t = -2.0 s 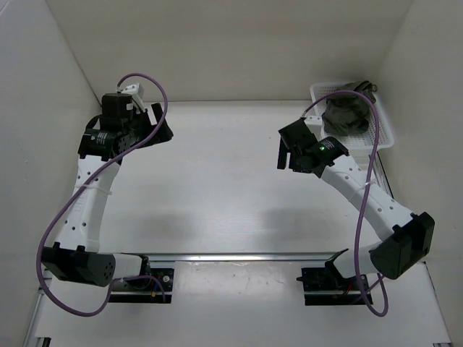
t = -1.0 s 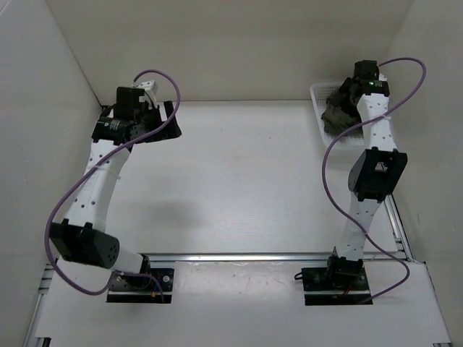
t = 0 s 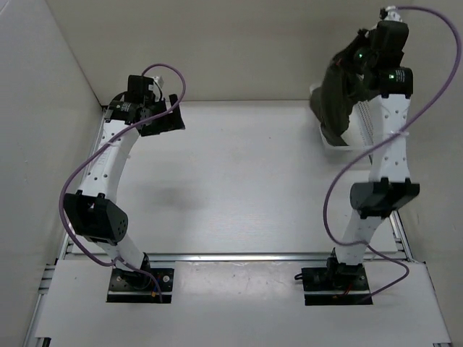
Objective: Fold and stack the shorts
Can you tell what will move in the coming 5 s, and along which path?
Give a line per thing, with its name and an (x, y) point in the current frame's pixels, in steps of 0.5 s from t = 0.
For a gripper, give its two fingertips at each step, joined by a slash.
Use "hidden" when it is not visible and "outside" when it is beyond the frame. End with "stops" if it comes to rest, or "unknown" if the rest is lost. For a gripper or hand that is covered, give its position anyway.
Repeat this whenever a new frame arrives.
olive green shorts: (341, 94) (246, 177) (229, 213) (219, 197) (191, 150) (234, 190) (238, 194) stops
robot's left gripper: (160, 132)/(183, 126) (140, 130)/(163, 119) (169, 177)/(191, 170) (192, 206)/(200, 203) (191, 108)/(191, 107) (232, 192)/(253, 194) (243, 155)/(262, 157) (250, 182)/(254, 182) (244, 178)/(262, 181) (252, 186)/(259, 187) (245, 189)/(262, 192)
robot's right gripper: (336, 56)/(336, 56) (278, 109)/(284, 110) (270, 169)/(290, 172) (251, 186)/(273, 188) (285, 141)/(309, 149) (312, 148)/(335, 158) (305, 165)/(327, 176) (302, 179)/(323, 191) (299, 182)/(320, 194) (295, 187)/(315, 200) (278, 198)/(297, 209)

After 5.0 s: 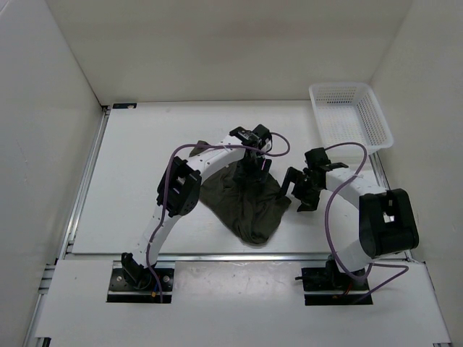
olive green shorts: (238, 194) (235, 170) (231, 144) (232, 146) (233, 164) (233, 163) (232, 145) (225, 151) (234, 176) stops
robot's left gripper: (245, 189)/(262, 192) (250, 190)/(250, 190) (200, 113)/(200, 113) (163, 156)/(183, 147) (163, 193)/(177, 184) (164, 216)/(178, 202) (167, 170)/(167, 170) (158, 156)/(158, 156) (157, 186)/(170, 176) (171, 227)/(187, 213) (184, 220)/(184, 220)
robot's right gripper: (277, 198)/(297, 209) (281, 202)/(283, 204) (274, 114)/(274, 114) (289, 157)/(300, 162) (289, 194)/(304, 203) (272, 202)/(285, 215) (277, 169)/(277, 169) (293, 153)/(293, 153) (292, 189)/(309, 199) (288, 199)/(303, 212) (293, 203)/(293, 203)

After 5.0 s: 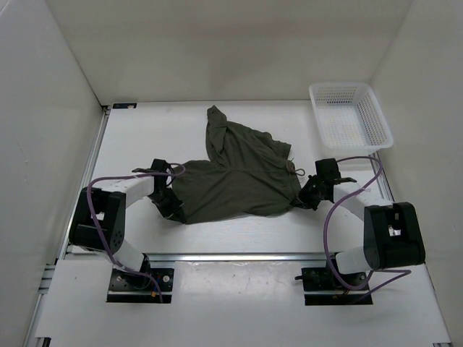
olive green shorts: (234, 176) (241, 145) (234, 142) (223, 155) (231, 163) (220, 115) (245, 180) (248, 187) stops
robot's left gripper: (184, 221)/(184, 221) (172, 141)/(172, 141) (137, 105)/(137, 105) (79, 102)/(79, 102) (154, 111)/(154, 111) (143, 102)/(143, 102) (145, 182)/(161, 165) (202, 139)/(216, 134) (210, 147)/(223, 143) (217, 149)/(217, 149) (195, 152)/(195, 152)
robot's right gripper: (293, 203)/(293, 203) (299, 145)/(299, 146) (308, 119)/(308, 120) (329, 132)/(329, 132) (295, 145)/(295, 145) (300, 115)/(301, 115) (278, 189)/(296, 190) (296, 181)/(299, 182) (298, 176)/(304, 179) (297, 174)/(306, 179) (284, 156)/(292, 160)

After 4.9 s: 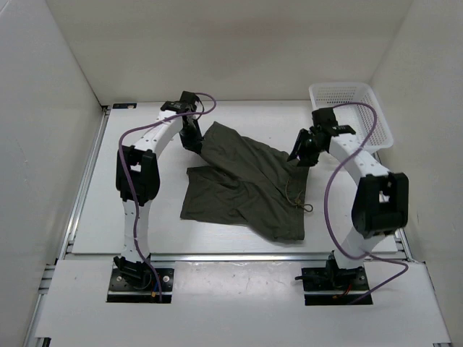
olive green shorts: (246, 186) (245, 186) (245, 186) (245, 186) (245, 186) (244, 185) (245, 183) (244, 172) (240, 184) (236, 188) (237, 180)
robot's left gripper: (199, 152)/(199, 152) (186, 161)/(190, 160) (168, 191)/(185, 183) (177, 227)/(192, 219) (186, 216)/(186, 216) (176, 214)/(187, 207) (179, 220)/(188, 215) (172, 178)/(172, 178) (161, 211)/(161, 211) (160, 173)/(160, 173) (172, 142)/(176, 139)
robot's right gripper: (288, 160)/(297, 164) (278, 159)/(288, 164) (281, 160)/(300, 168) (291, 216)/(308, 229) (289, 228)/(299, 245) (295, 226)/(295, 226) (297, 226)/(297, 226) (303, 200)/(303, 200) (307, 215)/(307, 215) (313, 204)/(313, 204) (303, 154)/(314, 162)

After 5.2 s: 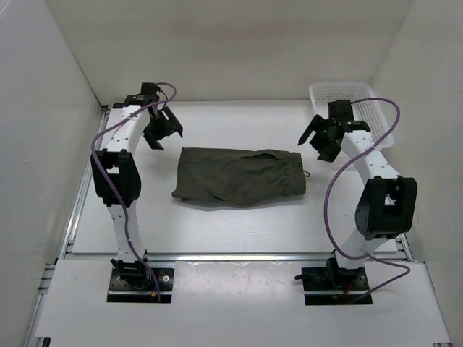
olive green shorts: (239, 176) (239, 176) (239, 175) (239, 172) (239, 172) (235, 173) (230, 191) (228, 194) (229, 194) (240, 188) (230, 184)
robot's left gripper: (164, 149)/(181, 137) (170, 199)/(188, 186) (189, 190)/(194, 186) (182, 184)/(195, 175) (184, 196)/(195, 189) (179, 185)/(179, 185) (170, 212)/(175, 208) (161, 191)/(179, 180) (161, 192)/(180, 182) (168, 187)/(179, 181) (177, 186)/(177, 186)
robot's right gripper: (299, 144)/(317, 157) (298, 180)/(317, 193) (291, 187)/(302, 197) (295, 183)/(295, 183) (296, 184)/(296, 184) (296, 185)/(296, 185) (289, 208)/(298, 214) (288, 201)/(306, 210) (284, 200)/(284, 200) (304, 179)/(305, 179) (273, 161)/(274, 160)

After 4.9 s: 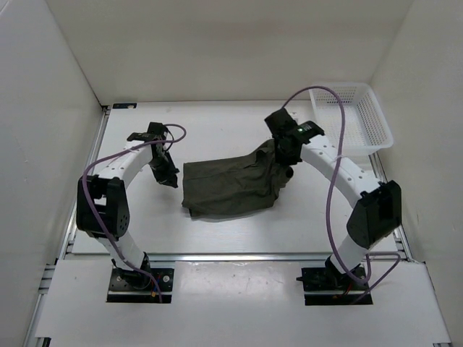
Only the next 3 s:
olive green shorts: (234, 184) (222, 186) (214, 189) (209, 190) stops
robot's left gripper: (176, 186)/(176, 186) (180, 195)/(180, 195) (180, 194)/(180, 194) (172, 194)/(178, 190) (170, 166)/(171, 165) (185, 190)/(185, 190) (169, 155)/(184, 150)
robot's right gripper: (284, 164)/(286, 164) (252, 163)/(253, 163) (221, 165)/(222, 164) (185, 178)/(205, 170) (227, 175)/(229, 175) (224, 195)/(226, 195) (246, 156)/(272, 154)

